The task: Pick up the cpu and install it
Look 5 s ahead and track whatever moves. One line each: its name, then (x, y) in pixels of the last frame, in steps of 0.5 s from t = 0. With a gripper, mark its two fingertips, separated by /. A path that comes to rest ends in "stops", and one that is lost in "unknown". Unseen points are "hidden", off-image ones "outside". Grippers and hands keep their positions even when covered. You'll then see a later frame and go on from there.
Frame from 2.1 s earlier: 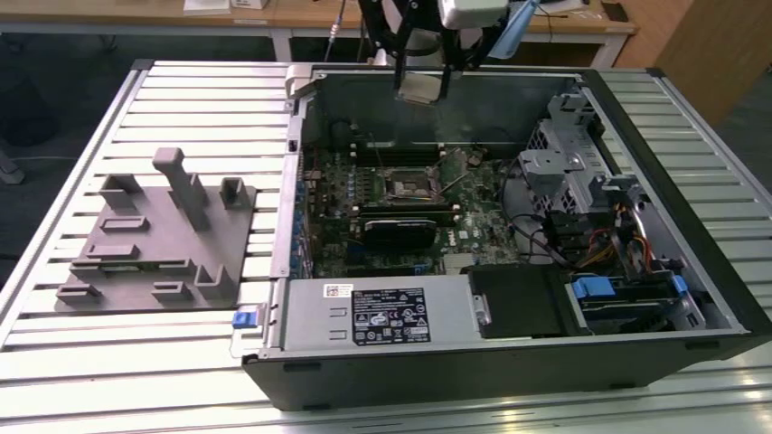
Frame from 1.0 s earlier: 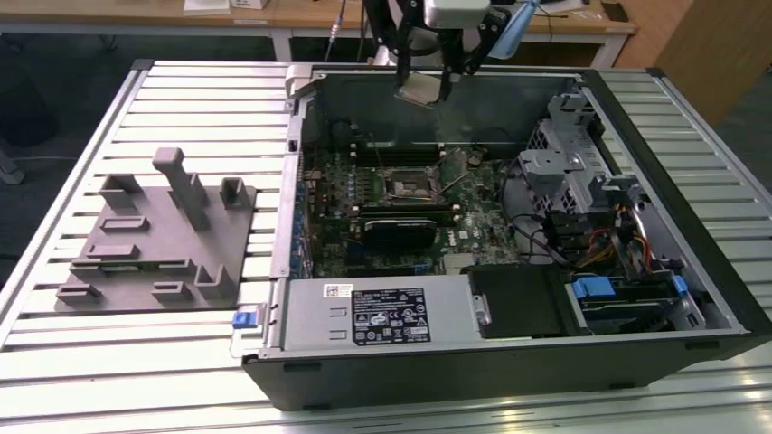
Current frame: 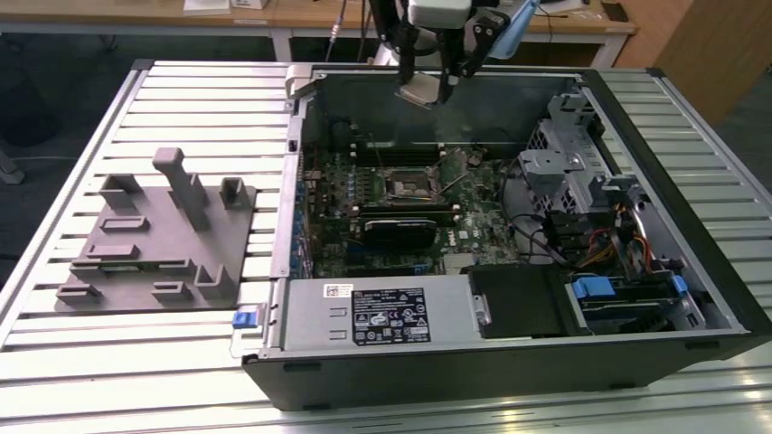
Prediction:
gripper: (441, 106)/(408, 91) (441, 107)/(410, 90) (441, 108)/(411, 90) (440, 109)/(413, 90) (440, 110)/(415, 90) (440, 111)/(417, 90) (439, 112)/(419, 91) (438, 114)/(421, 91) stops

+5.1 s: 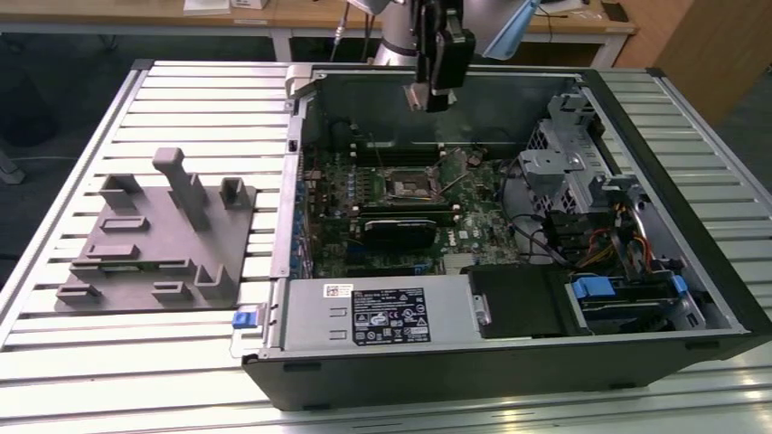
square silver CPU chip: (431, 94) (430, 96) (427, 97) (425, 99) (422, 101) (419, 106) (418, 110) (416, 115) (415, 119) (414, 123) (413, 128)
gripper: (435, 117)/(426, 93) (433, 117)/(425, 93) (431, 120)/(424, 96) (427, 121)/(421, 98) (424, 123)/(419, 99) (421, 128)/(416, 104) (419, 132)/(414, 109) (417, 137)/(413, 114) (416, 140)/(412, 117) (415, 145)/(411, 122) (414, 149)/(410, 126)

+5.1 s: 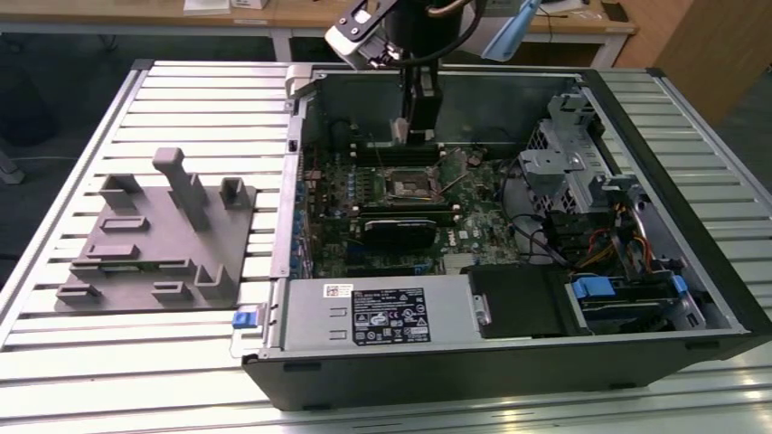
square silver CPU chip: (413, 129) (411, 134) (411, 138) (410, 140) (410, 143) (411, 148) (411, 151) stops
gripper: (414, 150)/(410, 127) (413, 155)/(409, 132) (412, 158)/(408, 135) (411, 159)/(407, 137) (411, 163)/(408, 141) (412, 167)/(408, 145) (412, 170)/(408, 148) stops

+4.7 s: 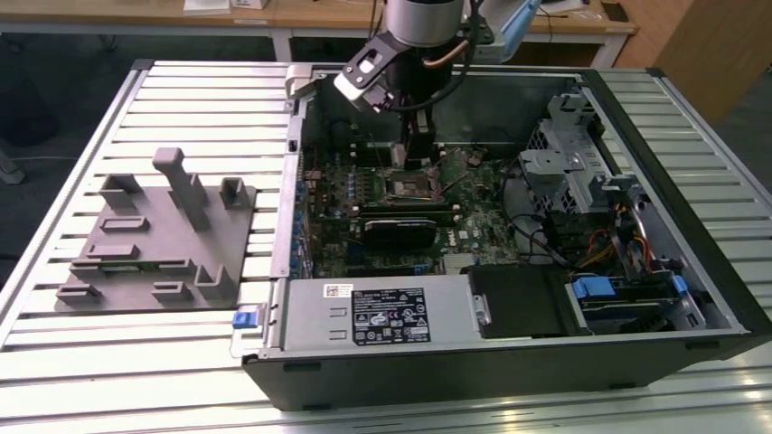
square silver CPU chip: (411, 154) (412, 155) (413, 156) (414, 157) (416, 160) (415, 163) (415, 167) (415, 171) (414, 173) stops
gripper: (411, 173)/(408, 151) (412, 174)/(408, 152) (413, 174)/(410, 153) (415, 175)/(412, 153) (416, 177)/(413, 156) (416, 180)/(413, 158) (415, 184)/(412, 163) (414, 188)/(411, 167) stops

